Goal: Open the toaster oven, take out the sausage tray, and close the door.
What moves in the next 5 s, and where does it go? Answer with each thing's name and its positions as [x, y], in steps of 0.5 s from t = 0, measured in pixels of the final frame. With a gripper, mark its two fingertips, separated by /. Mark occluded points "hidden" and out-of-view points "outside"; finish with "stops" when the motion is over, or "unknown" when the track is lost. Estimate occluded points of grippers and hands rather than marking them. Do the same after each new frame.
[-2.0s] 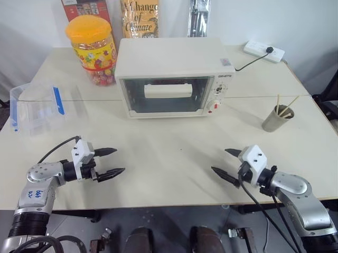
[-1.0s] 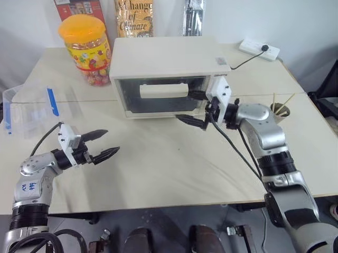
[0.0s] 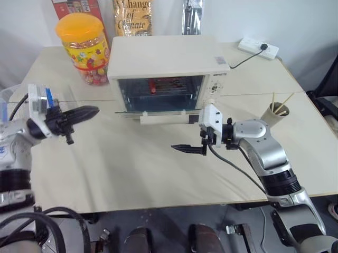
glass oven door with white handle: [160, 114] [162, 122] [165, 128] [167, 135] [165, 136] [159, 138] [158, 138] stops
metal baking tray: [161, 86] [161, 86] [162, 86] [164, 85] [160, 86] [153, 87] [152, 88] [150, 90] [149, 99] [149, 107] [150, 112]
red sausage: [152, 84] [152, 84] [154, 84] [156, 84] [152, 84] [145, 85] [144, 86] [142, 88] [142, 98] [141, 105] [140, 110]
red sausage: [167, 79] [168, 78] [169, 78] [171, 78] [167, 78] [160, 79] [159, 79] [158, 80] [159, 88] [161, 95] [164, 100]
left gripper: [98, 108]/[99, 110] [113, 114]/[114, 116] [126, 126]/[126, 128] [138, 139]/[139, 141] [129, 129]/[134, 135] [109, 110]/[123, 121] [102, 104]/[119, 116] [107, 100]/[122, 112] [103, 104]/[118, 115] [98, 114]/[113, 126] [98, 123]/[112, 134]
right gripper: [178, 119]/[171, 146] [189, 127]/[181, 153] [202, 136]/[194, 161] [215, 144]/[208, 169] [184, 102]/[176, 119] [167, 93]/[166, 99] [163, 95]/[163, 98] [162, 97]/[162, 99] [165, 107]/[165, 110] [164, 116]/[165, 119] [163, 125]/[165, 129]

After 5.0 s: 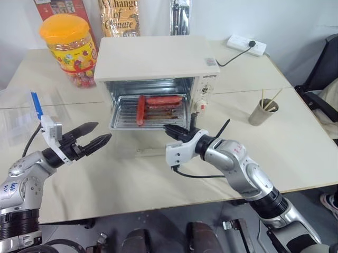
glass oven door with white handle: [156, 139] [158, 138] [161, 137] [162, 137] stops
metal baking tray: [150, 112] [150, 124] [147, 135] [147, 143] [148, 145] [148, 142] [150, 142] [148, 143] [140, 139] [115, 150] [76, 154]
red sausage: [140, 110] [138, 122] [133, 134] [129, 144] [126, 147] [127, 144] [129, 144] [142, 144] [142, 139] [122, 147] [85, 149]
red sausage: [164, 100] [162, 114] [158, 135] [159, 152] [161, 153] [162, 151] [164, 151] [167, 150] [165, 141] [145, 144] [108, 140]
left gripper: [98, 123]/[112, 134] [104, 131]/[113, 140] [117, 141]/[119, 146] [123, 149]/[122, 151] [123, 150]/[123, 152] [124, 147]/[124, 150] [127, 146]/[126, 149] [126, 147]/[125, 150] [121, 146]/[120, 149] [101, 161]/[100, 164] [66, 170]/[67, 173]
right gripper: [163, 125]/[165, 129] [164, 138]/[165, 142] [163, 148]/[166, 152] [165, 155]/[168, 158] [166, 155]/[168, 159] [166, 151]/[167, 157] [168, 145]/[169, 158] [172, 131]/[173, 159] [194, 134]/[194, 163] [207, 149]/[207, 155] [195, 151]/[195, 152]

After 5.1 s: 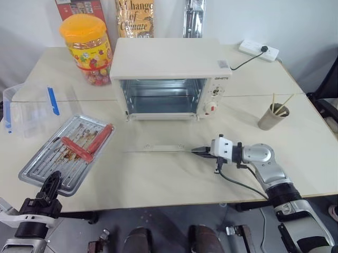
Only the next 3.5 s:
glass oven door with white handle: [164, 135] [163, 103] [164, 96] [167, 96] [166, 96] [167, 96] [165, 96] [163, 96]
metal baking tray: [68, 154] [73, 157] [113, 157] [152, 157] [168, 153] [169, 153] [167, 154] [166, 154]
red sausage: [77, 149] [83, 152] [120, 153] [173, 163] [189, 164] [188, 163] [186, 163] [185, 163]
red sausage: [100, 139] [105, 142] [142, 152] [193, 168] [206, 172] [207, 169] [207, 166] [206, 165]
left gripper: [59, 171]/[60, 174] [63, 172]/[64, 175] [96, 164]/[95, 168] [129, 157]/[128, 160] [147, 150]/[146, 153] [146, 146]/[144, 153] [143, 143]/[139, 154] [135, 142]/[130, 153]
right gripper: [191, 150]/[191, 152] [189, 109]/[189, 111] [191, 94]/[192, 96] [213, 142]/[214, 164] [226, 142]/[224, 168] [230, 142]/[228, 167] [234, 142]/[231, 167] [237, 142]/[233, 168]

